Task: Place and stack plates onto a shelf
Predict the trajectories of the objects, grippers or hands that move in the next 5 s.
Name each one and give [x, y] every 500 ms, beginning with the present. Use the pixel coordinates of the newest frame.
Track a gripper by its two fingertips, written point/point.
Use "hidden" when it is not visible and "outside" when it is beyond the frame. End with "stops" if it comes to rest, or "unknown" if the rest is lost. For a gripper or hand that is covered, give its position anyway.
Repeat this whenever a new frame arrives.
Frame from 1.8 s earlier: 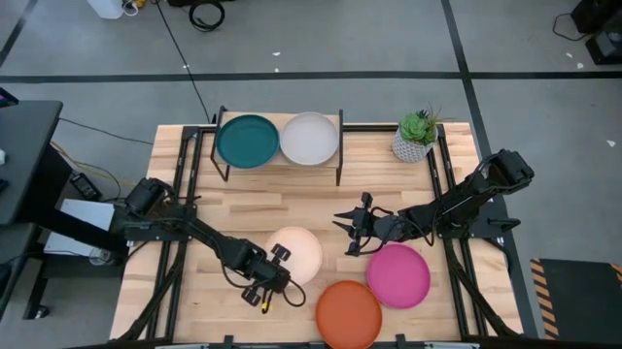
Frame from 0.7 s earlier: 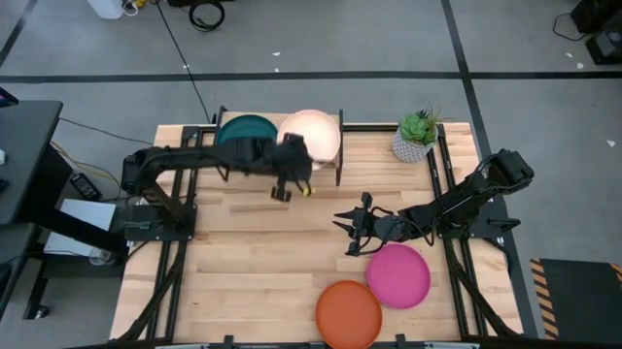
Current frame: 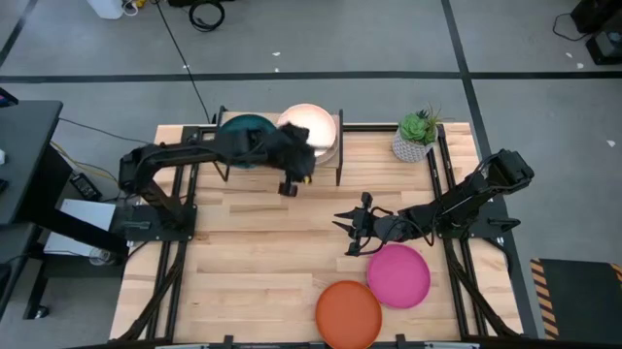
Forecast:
orange plate: [348, 315] [348, 315] [348, 315] [348, 315] [348, 315] [348, 315] [348, 315] [348, 315] [348, 315] [336, 297] [308, 237]
robot's left gripper: [315, 162]/[313, 173] [295, 131]/[296, 140] [298, 138]/[298, 147] [300, 149]/[300, 157] [319, 165]/[317, 175] [299, 253]/[293, 260] [289, 262]/[284, 270] [275, 259]/[271, 268] [272, 257]/[269, 266] [261, 248]/[258, 258] [256, 244]/[254, 254]
robot's right gripper: [332, 221]/[334, 216] [332, 221]/[334, 216] [332, 221]/[333, 216] [332, 221]/[333, 216] [334, 223]/[335, 217] [341, 225]/[343, 219] [336, 257]/[336, 251] [338, 288]/[336, 279] [344, 287]/[343, 277] [340, 271]/[340, 271] [319, 211]/[319, 210]

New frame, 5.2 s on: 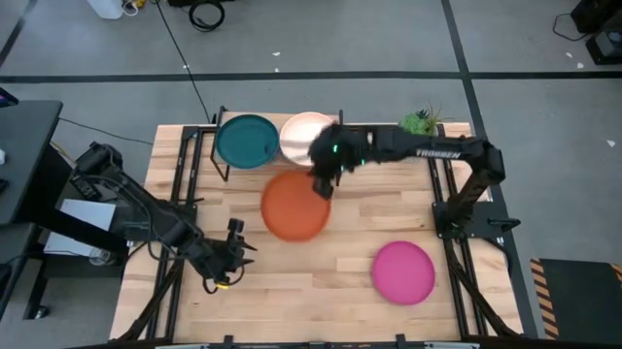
orange plate: [295, 206] [264, 148] [249, 134] [248, 136] stops
magenta plate: [403, 272] [403, 272] [403, 272] [403, 272] [403, 272] [403, 272] [403, 272] [403, 272] [403, 272] [397, 272] [380, 272]
robot's right gripper: [308, 175]/[308, 175] [281, 124]/[281, 124] [266, 111]/[266, 111] [268, 113]/[270, 110] [276, 114]/[278, 110] [322, 196]/[321, 190] [358, 248]/[356, 241] [384, 251]/[384, 245] [393, 250]/[393, 241] [394, 250]/[394, 245] [387, 248]/[387, 248]

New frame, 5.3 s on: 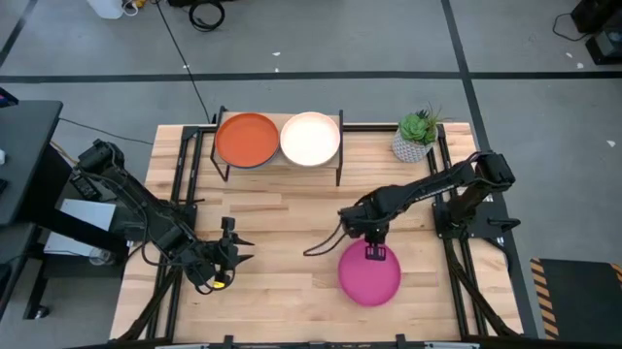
magenta plate: [369, 272] [358, 261] [346, 249] [336, 239] [331, 239] [329, 239] [328, 236] [306, 203] [275, 166] [249, 136] [249, 141]
robot's left gripper: [254, 245]/[253, 255] [274, 240]/[273, 249] [297, 235]/[293, 244] [313, 231]/[307, 235] [317, 235]/[312, 236] [315, 233]/[313, 233] [314, 233]/[313, 234] [295, 208]/[294, 209] [247, 158]/[248, 160] [237, 145]/[237, 148] [239, 143]/[240, 153]
robot's right gripper: [373, 243]/[373, 243] [359, 224]/[359, 224] [352, 217]/[352, 217] [348, 216]/[348, 216] [343, 217]/[343, 216] [341, 218]/[342, 216] [345, 204]/[346, 199] [367, 171]/[370, 166] [363, 182]/[366, 176] [360, 184]/[363, 179] [355, 188]/[357, 182]

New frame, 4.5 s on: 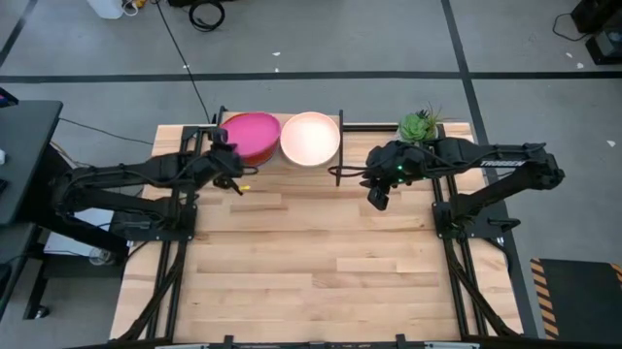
robot's left gripper: [237, 145]/[237, 148] [239, 143]/[240, 153] [240, 153]/[241, 166] [239, 153]/[241, 166] [249, 169]/[246, 183] [247, 187]/[246, 195] [243, 182]/[243, 187] [237, 186]/[237, 186] stops
robot's right gripper: [360, 184]/[363, 179] [355, 188]/[357, 182] [353, 183]/[356, 177] [344, 196]/[345, 190] [336, 202]/[336, 195] [353, 186]/[354, 180] [372, 170]/[373, 165] [386, 160]/[387, 156] stops

